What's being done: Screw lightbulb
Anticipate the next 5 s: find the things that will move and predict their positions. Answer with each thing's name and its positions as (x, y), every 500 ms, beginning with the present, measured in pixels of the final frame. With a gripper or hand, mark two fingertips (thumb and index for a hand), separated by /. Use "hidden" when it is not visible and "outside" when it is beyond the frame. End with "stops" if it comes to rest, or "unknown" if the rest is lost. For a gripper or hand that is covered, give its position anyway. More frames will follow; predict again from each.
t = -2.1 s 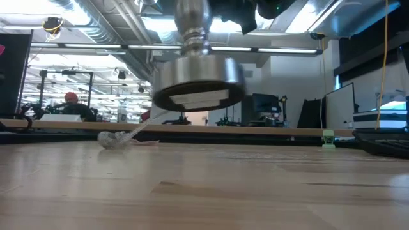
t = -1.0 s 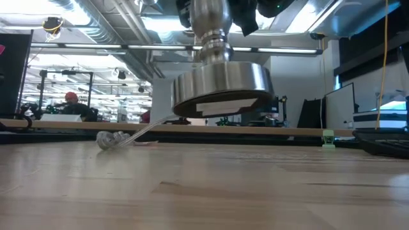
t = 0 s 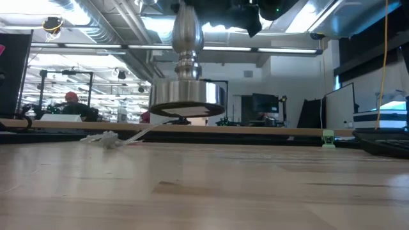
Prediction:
silver lamp base with cord: (188, 65) (186, 69) (184, 71) (183, 72) (183, 72) (183, 72) (179, 70) (205, 64) (183, 60) (187, 62) (188, 64)
black robot hand: (180, 1)/(174, 9) (176, 16)/(176, 21) (173, 30)/(180, 30) (171, 39)/(183, 36) (171, 39)/(183, 36) (171, 39)/(183, 36) (172, 20)/(183, 23) (190, 0)/(185, 13) (179, 0)/(178, 2) (177, 7)/(176, 15) (175, 21)/(180, 27)
robot's right gripper: outside/(172, 5) (171, 28)/(170, 33) (170, 35)/(172, 39) (172, 40)/(175, 43) (173, 40)/(176, 44) (172, 39)/(175, 42) (172, 14)/(170, 21) outside outside (177, 11)/(175, 18) (175, 19)/(175, 25)

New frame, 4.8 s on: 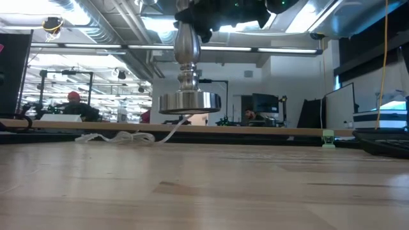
silver lamp base with cord: (188, 64) (189, 65) (195, 68) (194, 66) (193, 66) (188, 64) (199, 62) (192, 59) (187, 56) (189, 55) (193, 60)
black robot hand: (175, 17)/(178, 24) (176, 27)/(181, 31) (178, 37)/(187, 33) (178, 36)/(186, 32) (178, 34)/(185, 31) (177, 22)/(181, 26) (188, 5)/(183, 12) (181, 2)/(178, 10) (174, 9)/(178, 16) (175, 16)/(182, 17) (176, 31)/(185, 25)
robot's right gripper: (176, 18)/(175, 25) (176, 29)/(178, 34) (180, 37)/(184, 40) (180, 37)/(184, 39) (180, 36)/(183, 39) (174, 12)/(173, 19) outside outside/(176, 4) (175, 16)/(176, 21) (178, 19)/(181, 22) (179, 31)/(183, 32)

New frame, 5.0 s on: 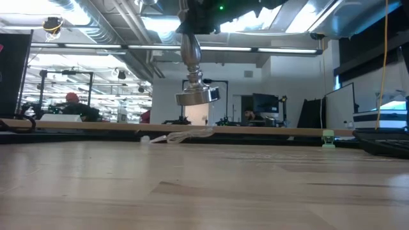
silver lamp base with cord: (193, 60) (193, 59) (193, 59) (192, 59) (193, 57) (197, 54) (200, 50) (192, 49) (185, 46) (187, 45) (192, 50)
black robot hand: (176, 31)/(185, 25) (176, 30)/(185, 24) (176, 30)/(185, 24) (175, 30)/(185, 24) (177, 24)/(184, 19) (181, 14)/(183, 11) (185, 4)/(183, 3) (180, 0)/(177, 0) (175, 0)/(173, 0) (176, 0)/(176, 0) (178, 8)/(182, 7)
robot's right gripper: (179, 31)/(183, 32) (179, 30)/(184, 31) (179, 30)/(183, 31) (178, 30)/(183, 31) (173, 22)/(176, 25) outside outside outside outside outside (177, 1)/(177, 7)

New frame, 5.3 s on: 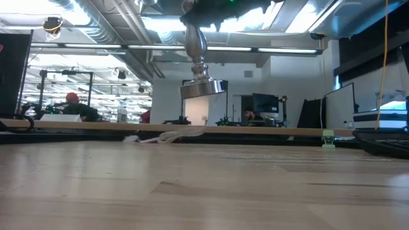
silver lamp base with cord: (197, 55) (198, 55) (199, 54) (199, 54) (199, 55) (200, 51) (204, 44) (205, 42) (201, 44) (203, 43) (209, 43)
black robot hand: (180, 19)/(189, 17) (181, 20)/(190, 16) (181, 20)/(190, 16) (182, 20)/(191, 16) (182, 22)/(191, 17) (185, 9)/(189, 7) outside outside outside (189, 0)/(189, 0) (196, 0)/(196, 1)
robot's right gripper: (182, 20)/(184, 23) (184, 21)/(188, 23) (185, 22)/(189, 24) (185, 22)/(189, 24) (184, 22)/(188, 24) outside/(180, 5) outside outside outside outside outside

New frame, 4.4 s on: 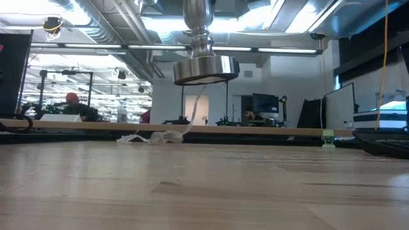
silver lamp base with cord: (202, 43) (209, 43) (211, 44) (202, 52) (193, 60) (190, 63) (190, 64) (191, 62) (193, 55) (195, 47) (205, 46)
black robot hand: (188, 0)/(188, 0) (195, 0)/(195, 1) (198, 2)/(199, 4) (190, 11)/(193, 14) (181, 20)/(187, 24) (178, 24)/(186, 28) (179, 25)/(186, 29) (180, 23)/(185, 26) (183, 11)/(183, 13) (186, 0)/(182, 0) (189, 0)/(185, 0)
robot's right gripper: outside outside (195, 2)/(193, 8) (180, 24)/(180, 29) (179, 24)/(179, 28) (179, 27)/(179, 31) (179, 27)/(179, 31) (179, 27)/(179, 32) (180, 11)/(178, 16) outside outside

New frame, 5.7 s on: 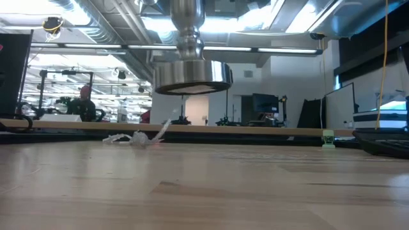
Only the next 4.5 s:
silver lamp base with cord: (190, 46) (196, 53) (199, 57) (201, 58) (202, 58) (199, 57) (205, 46) (210, 45) stops
black robot hand: (179, 0)/(176, 0) (179, 9)/(183, 11) (181, 16)/(188, 16) (182, 21)/(191, 17) (182, 21)/(191, 17) (181, 13)/(187, 15) (191, 2)/(191, 3) outside outside (194, 0)/(197, 0)
robot's right gripper: outside outside/(177, 5) (183, 21)/(186, 24) (184, 23)/(187, 25) (184, 23)/(187, 25) (182, 17)/(183, 20) outside outside outside outside

